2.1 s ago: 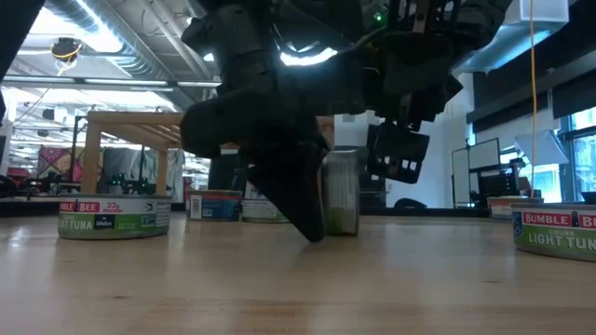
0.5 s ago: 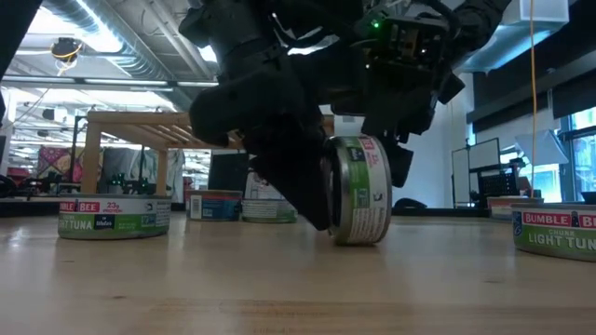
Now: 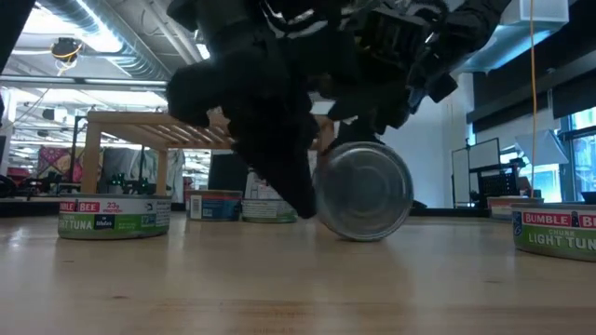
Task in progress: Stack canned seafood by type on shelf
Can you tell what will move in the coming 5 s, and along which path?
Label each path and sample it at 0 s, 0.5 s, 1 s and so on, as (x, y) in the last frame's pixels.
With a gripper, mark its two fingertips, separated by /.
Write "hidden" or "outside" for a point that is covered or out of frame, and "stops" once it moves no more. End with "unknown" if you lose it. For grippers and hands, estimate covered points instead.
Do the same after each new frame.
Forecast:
green-labeled tuna can: (362, 192) (365, 192) (365, 192) (367, 192) (366, 192) (364, 192) (361, 184) (348, 133) (331, 55) (319, 77) (308, 95)
robot's left gripper: (306, 216)/(305, 216) (311, 210)/(311, 210) (321, 206)/(320, 206) (321, 206)/(321, 206) (320, 207)/(320, 207) (318, 208)/(318, 208) (315, 209)/(315, 209) (298, 123)/(298, 123) (279, 19)/(279, 19) (298, 28)/(298, 28) (308, 58)/(308, 58)
robot's right gripper: (328, 118)/(322, 155) (341, 96)/(330, 132) (406, 103)/(370, 113) (400, 130)/(366, 133) (391, 137)/(359, 139) (391, 161)/(359, 160) (376, 169)/(351, 167) (356, 120)/(344, 116) (334, 47)/(333, 32) (322, 75)/(321, 62) (310, 96)/(309, 82)

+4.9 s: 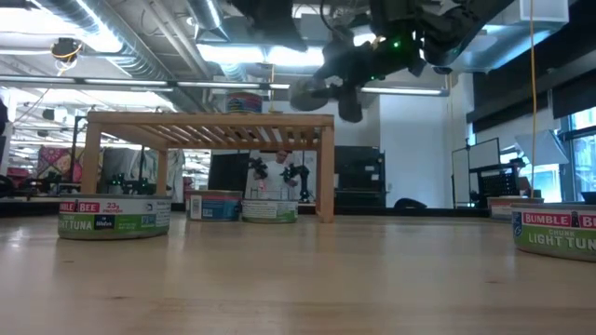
green-labeled tuna can: (308, 94) (304, 97) (306, 101) (305, 102) (304, 103) (304, 105) (304, 106) stops
robot's left gripper: (306, 51)/(306, 51) (312, 81)/(312, 81) (310, 90)/(310, 90) (313, 89)/(314, 89) (317, 92)/(317, 92) (319, 96)/(319, 96) (317, 100)/(317, 100) (315, 100)/(315, 100) (311, 100)/(311, 100) (304, 53)/(305, 53) (264, 44)/(264, 44)
robot's right gripper: (312, 94)/(311, 80) (309, 97)/(308, 82) (310, 102)/(309, 88) (308, 104)/(306, 90) (308, 104)/(306, 90) (308, 105)/(306, 91) (306, 107)/(304, 90) (306, 109)/(304, 86) (309, 97)/(309, 77) (342, 82)/(344, 66) (344, 27)/(348, 18)

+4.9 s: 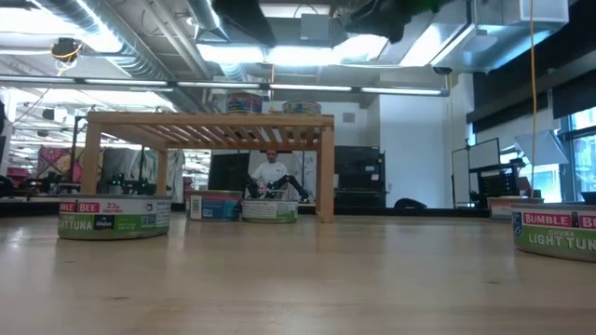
robot's left gripper: (275, 45)/(275, 45) (221, 22)/(221, 21) outside (103, 83)/(78, 71) (100, 165)/(83, 170) (104, 176)/(92, 183) (116, 181)/(105, 190) (123, 179)/(115, 188) (130, 179)/(124, 187) (119, 201)/(114, 211) (118, 205)/(114, 215)
robot's right gripper: (345, 30)/(350, 19) (355, 38)/(347, 31) (352, 85)/(333, 79) (346, 138)/(320, 130) (318, 150)/(296, 140) (319, 143)/(295, 136) (314, 115)/(286, 111) (296, 99)/(273, 93) (234, 153)/(222, 128) (191, 187)/(187, 156) (168, 183)/(172, 152)

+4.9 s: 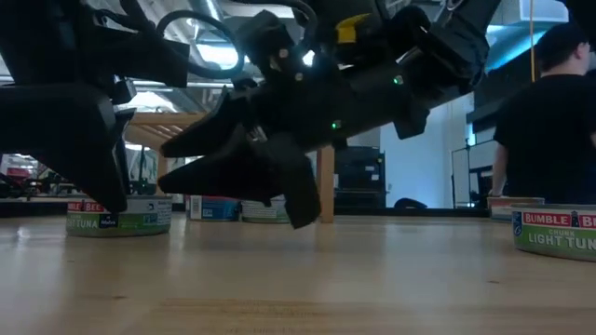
green-labeled tuna can: (119, 216) (119, 216) (123, 213) (127, 210) (135, 209) (142, 208) (149, 205) (158, 201) (172, 193) (182, 187) (190, 177)
robot's left gripper: (118, 205)/(114, 216) (117, 212)/(117, 213) (126, 206)/(126, 206) (136, 191)/(136, 191) (145, 188)/(145, 188) (153, 187)/(153, 187) (164, 176)/(164, 176) (172, 175)/(172, 175) (183, 149)/(183, 149) (195, 145)/(195, 145) (192, 125)/(195, 122)
robot's right gripper: (163, 183)/(166, 152) (173, 195)/(174, 162) (180, 210)/(178, 175) (181, 209)/(175, 167) (188, 217)/(181, 175) (198, 231)/(188, 188) (201, 236)/(189, 193) (201, 239)/(188, 193) (202, 238)/(189, 192) (201, 230)/(192, 193) (198, 211)/(192, 186)

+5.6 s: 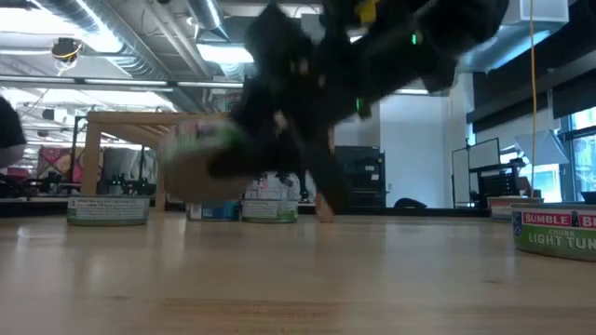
green-labeled tuna can: (203, 160) (248, 103) (293, 47) (308, 78) (304, 86) (305, 88) stops
robot's left gripper: (167, 1)/outside (198, 0)/outside (229, 24)/(231, 22) (282, 23)/(284, 22) (300, 51)/(303, 50) (304, 71)/(307, 70) (301, 76)/(304, 76) (301, 78)/(304, 77) (303, 76)/(307, 75) (303, 76)/(307, 75) (297, 78)/(301, 77)
robot's right gripper: (211, 171)/(205, 149) (243, 60)/(240, 42) (293, 54)/(293, 40) (307, 83)/(306, 71) (303, 93)/(302, 81) (304, 96)/(303, 83) (303, 96)/(302, 83) (303, 98)/(302, 83) (300, 96)/(298, 81) (297, 96)/(296, 76) (295, 95)/(293, 75)

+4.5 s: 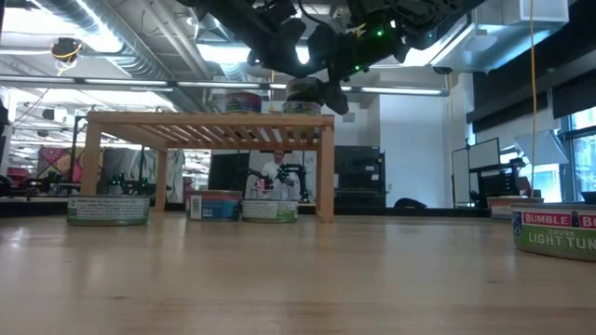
robot's left gripper: (303, 76)/(307, 75) (297, 78)/(301, 77) (302, 75)/(305, 75) (305, 80)/(307, 80) (300, 86)/(300, 86) (300, 68)/(300, 68) (275, 63)/(275, 63) (219, 74)/(218, 74) (154, 112)/(153, 112) (119, 156)/(114, 154) (113, 188)/(107, 187)
robot's right gripper: (297, 96)/(296, 76) (295, 95)/(293, 75) (294, 95)/(292, 75) (294, 95)/(292, 74) (293, 93)/(291, 73) (298, 81)/(297, 61) (329, 65)/(327, 44) (365, 84)/(359, 64) (376, 96)/(364, 90) (359, 88)/(342, 91) (348, 90)/(333, 92)

